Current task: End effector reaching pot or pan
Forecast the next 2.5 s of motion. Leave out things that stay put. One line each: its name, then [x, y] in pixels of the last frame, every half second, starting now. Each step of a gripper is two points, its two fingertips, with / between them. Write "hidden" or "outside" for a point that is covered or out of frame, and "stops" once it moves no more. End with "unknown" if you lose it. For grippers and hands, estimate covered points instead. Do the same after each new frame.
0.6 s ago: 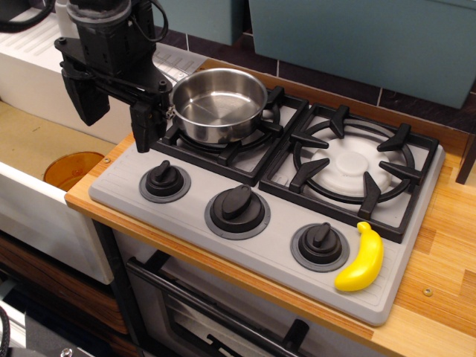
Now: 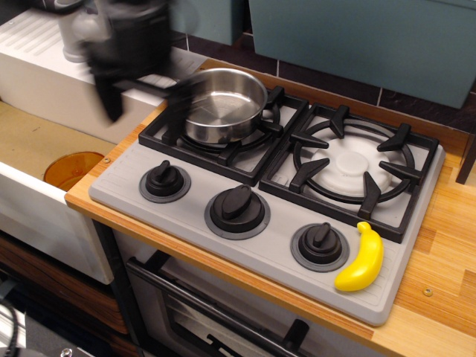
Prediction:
black robot gripper: [115, 121]/[171, 143] [171, 115]/[229, 135] [227, 109]/[287, 128] [246, 105]/[305, 127] [241, 103]/[296, 131] [236, 128]/[282, 157]

